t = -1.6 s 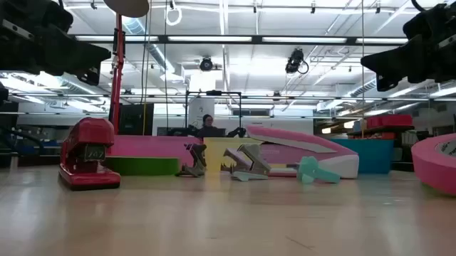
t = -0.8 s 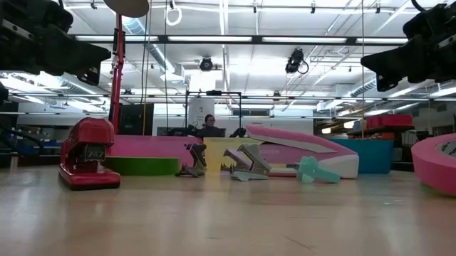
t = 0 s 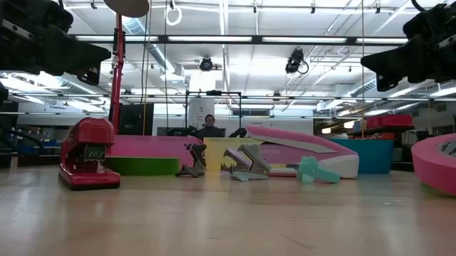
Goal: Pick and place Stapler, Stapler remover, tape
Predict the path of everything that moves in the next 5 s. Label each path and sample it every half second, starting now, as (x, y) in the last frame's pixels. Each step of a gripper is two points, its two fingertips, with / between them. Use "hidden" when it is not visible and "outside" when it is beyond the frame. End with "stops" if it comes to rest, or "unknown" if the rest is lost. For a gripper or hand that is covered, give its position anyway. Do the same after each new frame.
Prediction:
robot's right gripper: (363, 61)/(362, 62) (363, 61)/(362, 62) (363, 61)/(362, 62) (363, 61)/(362, 62) (363, 61)/(362, 62) (363, 61)/(362, 62) (364, 58)/(362, 59) (364, 53)/(362, 54) (361, 28)/(360, 29) outside outside

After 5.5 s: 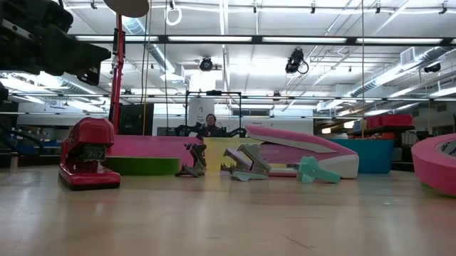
robot's right gripper: outside outside outside (366, 1)/(366, 2) outside (442, 14)/(442, 14) (444, 56)/(444, 56) (438, 89)/(429, 94) (441, 89)/(408, 105) (443, 94)/(404, 111) (455, 134)/(412, 142)

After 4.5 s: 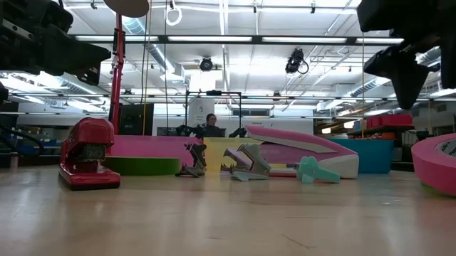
pink tape roll: (449, 164) (449, 164) (449, 164) (449, 163) (449, 161) (448, 143) (438, 89) (406, 53) (366, 80) (334, 100) (320, 109)
robot's right gripper: (443, 94)/(404, 111) (455, 134)/(412, 142) outside/(415, 155) (455, 154)/(420, 156) (449, 154)/(437, 155) (451, 152)/(440, 153) (421, 93)/(413, 96) (380, 68)/(375, 70) (346, 89)/(345, 90) (336, 102)/(336, 102) (321, 103)/(323, 103)

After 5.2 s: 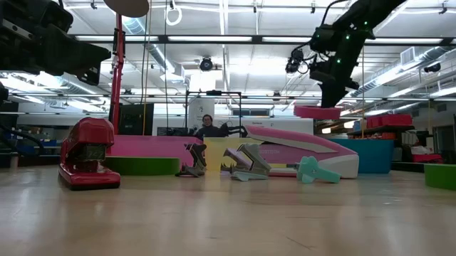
pink tape roll: (317, 112) (313, 136) hidden hidden hidden hidden hidden hidden hidden hidden hidden
robot's right gripper: (322, 111)/(325, 111) (317, 134)/(320, 134) (320, 139)/(322, 139) (325, 146)/(328, 146) (324, 146)/(329, 145) (322, 145)/(331, 145) (321, 134)/(328, 134) (325, 119)/(330, 121) (325, 113)/(326, 116) (329, 81)/(328, 88) (353, 45)/(347, 57)

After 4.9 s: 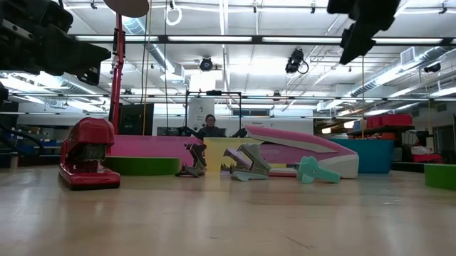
robot's right gripper: (347, 52)/(342, 63) (379, 35)/(368, 49) (428, 26)/(407, 44) outside/(435, 70) outside (452, 147)/(427, 147) (445, 147)/(412, 148) outside/(421, 165) outside/(423, 167) outside/(432, 169) outside/(452, 173)

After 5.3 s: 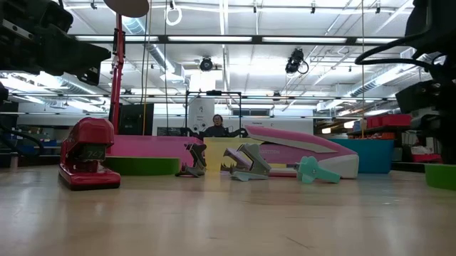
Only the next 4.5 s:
green tape roll: (452, 177) (455, 176) (450, 153) (409, 121) (367, 109) (343, 107) (337, 119) (330, 131) hidden hidden
robot's right gripper: outside outside outside/(449, 170) (388, 133)/(383, 134) (346, 110)/(344, 110) (335, 107)/(334, 105) (329, 108)/(330, 106) (328, 129)/(329, 127) (326, 143)/(326, 142) (327, 145)/(327, 144)

